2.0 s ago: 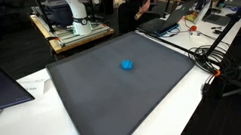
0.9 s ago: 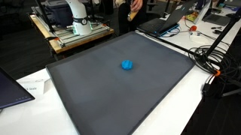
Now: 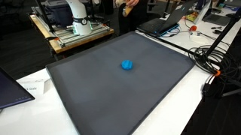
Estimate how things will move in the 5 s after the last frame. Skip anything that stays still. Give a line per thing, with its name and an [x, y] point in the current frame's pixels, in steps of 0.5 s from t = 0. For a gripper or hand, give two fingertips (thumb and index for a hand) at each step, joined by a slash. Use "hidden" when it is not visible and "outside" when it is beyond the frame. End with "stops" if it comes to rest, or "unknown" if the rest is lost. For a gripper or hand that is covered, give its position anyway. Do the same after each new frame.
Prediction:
wooden roller with handle: [128, 7] [127, 6] [127, 5] [129, 5] [131, 6] [130, 8] [127, 10] [131, 12] [140, 18] [141, 28] [140, 39]
hand on the right: [127, 4]/[130, 6] [126, 3]/[129, 5] [126, 2]/[129, 4] [137, 6]/[138, 9] [147, 9]/[147, 13] [147, 9]/[147, 13] [142, 8]/[143, 11] [142, 7]/[143, 10] [147, 5]/[147, 9] outside outside
gripper: outside outside outside outside outside outside outside outside outside [145, 9]/[149, 11] [146, 21]/[150, 23]

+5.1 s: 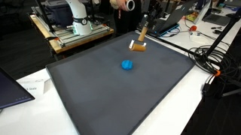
wooden roller with handle: [140, 41] [138, 47] [137, 49] [139, 50] [139, 51] [142, 57] [142, 57] [139, 56] [140, 56] [139, 55] [138, 55]
hand on the right: outside [145, 1]/[146, 4] [145, 3]/[145, 6] [145, 4]/[145, 7] [146, 6]/[146, 9] [148, 10]/[149, 13] [149, 9]/[150, 11] [147, 6]/[148, 9] [146, 5]/[146, 9] outside outside
gripper: [145, 23]/[149, 25] [143, 31]/[147, 33] [143, 33]/[147, 35] [145, 33]/[149, 35] [145, 36]/[148, 38] [148, 42]/[151, 43] [148, 42]/[151, 42] [145, 42]/[149, 42] [143, 42]/[148, 40] [141, 41]/[147, 38] [137, 42]/[143, 38]

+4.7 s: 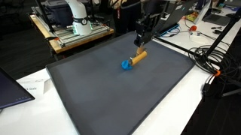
wooden roller with handle: [139, 55] [137, 55] [135, 54] [134, 52] [133, 51] [129, 59] [123, 62] [118, 54] [118, 49] [121, 52] [123, 55]
hand on the right: outside outside outside outside [143, 6]/[143, 9] [141, 7]/[141, 11] [140, 8]/[140, 12] [139, 9]/[139, 13] [140, 9]/[140, 13] [141, 8]/[141, 12] [143, 8]/[143, 12]
gripper: [140, 41]/[146, 37] [135, 43]/[142, 39] [136, 43]/[142, 39] [127, 40]/[134, 35] [127, 42]/[134, 36] [125, 52]/[133, 45] [111, 57]/[119, 50] [105, 46]/[112, 39] [105, 40]/[112, 33] [110, 44]/[117, 38] [112, 45]/[119, 39]

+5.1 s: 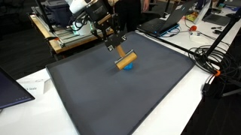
wooden roller with handle: [123, 55] [123, 59] [123, 60] [122, 56] [129, 47] [135, 37] [139, 34] [138, 38] [139, 41] [140, 42] [141, 44]
gripper: [111, 45]/[118, 40] [114, 48]/[121, 44] [114, 46]/[121, 43] [115, 41]/[121, 38] [123, 26]/[128, 25] [132, 19]/[135, 20] [137, 16]/[139, 17] [138, 20]/[140, 22] [141, 23]/[143, 25] [143, 25]/[145, 26] [145, 27]/[148, 26]

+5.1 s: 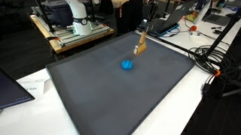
wooden roller with handle: [141, 44] [138, 47] [133, 50] [131, 54] [130, 57] [130, 58] [129, 58] [128, 58] [127, 58] [126, 59] [125, 59]
gripper: [145, 27]/[148, 27] [139, 32]/[143, 30] [133, 36]/[137, 33] [131, 41]/[135, 38] [130, 45]/[134, 41] [130, 46]/[133, 42] [129, 47]/[132, 43] [127, 48]/[131, 44] [126, 48]/[130, 44] [124, 48]/[128, 44] [123, 48]/[127, 44]

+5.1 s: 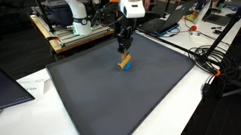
wooden roller with handle: [124, 58] [122, 58] [121, 58] [119, 57] [113, 57] [112, 57] [114, 54] [117, 50] [121, 47] [123, 48] [121, 53]
gripper: [122, 48]/[126, 44] [121, 48]/[125, 44] [120, 48]/[123, 44] [119, 48]/[123, 44] [115, 48]/[118, 44] [113, 48]/[116, 44] [109, 47]/[113, 43] [109, 38]/[115, 34] [114, 32]/[122, 29] [115, 32]/[125, 30] [115, 35]/[125, 34]

